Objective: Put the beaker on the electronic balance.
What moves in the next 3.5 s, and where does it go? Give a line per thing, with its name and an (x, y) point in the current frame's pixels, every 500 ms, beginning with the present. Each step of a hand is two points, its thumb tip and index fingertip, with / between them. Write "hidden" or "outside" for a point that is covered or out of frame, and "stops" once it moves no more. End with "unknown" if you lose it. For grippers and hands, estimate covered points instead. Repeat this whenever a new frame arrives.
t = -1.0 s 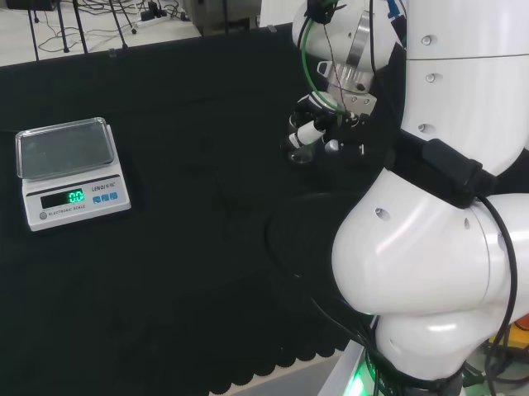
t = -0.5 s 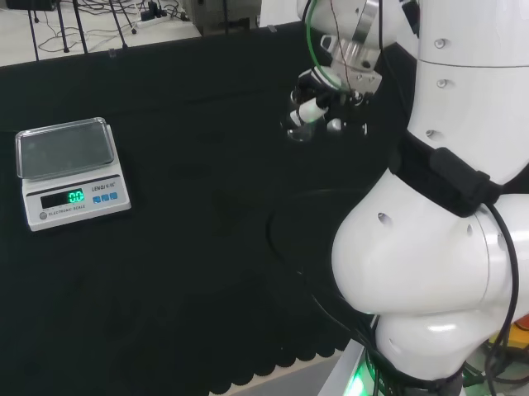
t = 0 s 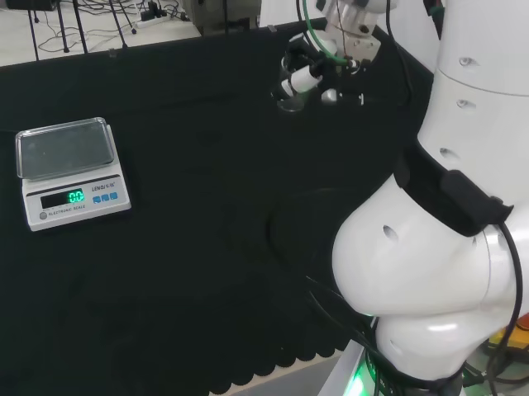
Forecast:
clear glass beaker: (294, 84) (231, 75) (122, 83) (30, 108) (30, 85) (58, 88) (74, 115) (74, 132)
five-fingered robot hand: (275, 95)/(288, 68) (214, 89)/(224, 57) (105, 101)/(111, 63) (12, 131)/(13, 88) (12, 99)/(18, 64) (42, 100)/(48, 70) (57, 128)/(62, 98) (57, 144)/(61, 114)

